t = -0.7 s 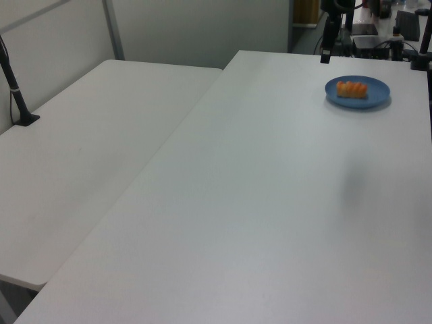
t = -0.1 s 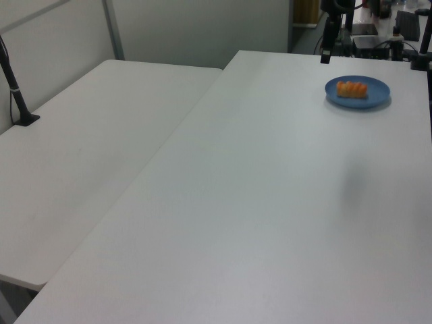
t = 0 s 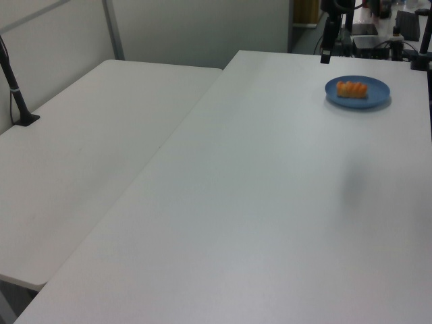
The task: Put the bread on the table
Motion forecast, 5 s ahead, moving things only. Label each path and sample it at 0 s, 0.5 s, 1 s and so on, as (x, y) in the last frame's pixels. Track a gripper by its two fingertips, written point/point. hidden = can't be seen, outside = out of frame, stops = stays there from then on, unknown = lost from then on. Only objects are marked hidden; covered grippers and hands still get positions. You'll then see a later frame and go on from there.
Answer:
gripper: (328, 51)/(324, 63) (328, 54)/(324, 67) (325, 62)/(321, 74) (319, 54)/(313, 66) (335, 42)/(328, 54) (344, 43)/(340, 56) (350, 63)/(346, 75) (354, 77)/(351, 90) (356, 84)/(354, 95) (355, 89)/(354, 95) (355, 84)/(354, 90)

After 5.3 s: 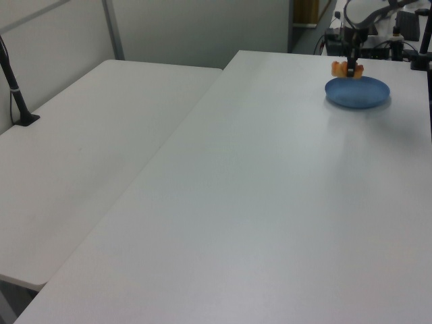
orange ridged bread: (347, 70) (312, 54) (271, 77) (243, 116) (235, 136) (232, 144) stops
gripper: (351, 72)/(350, 77) (315, 57)/(314, 62) (276, 75)/(273, 80) (247, 119)/(243, 126) (241, 138)/(237, 144) (243, 137)/(235, 148) (242, 112)/(232, 125) (287, 60)/(277, 69) (341, 26)/(332, 34) (349, 42)/(341, 51) (332, 54)/(325, 65)

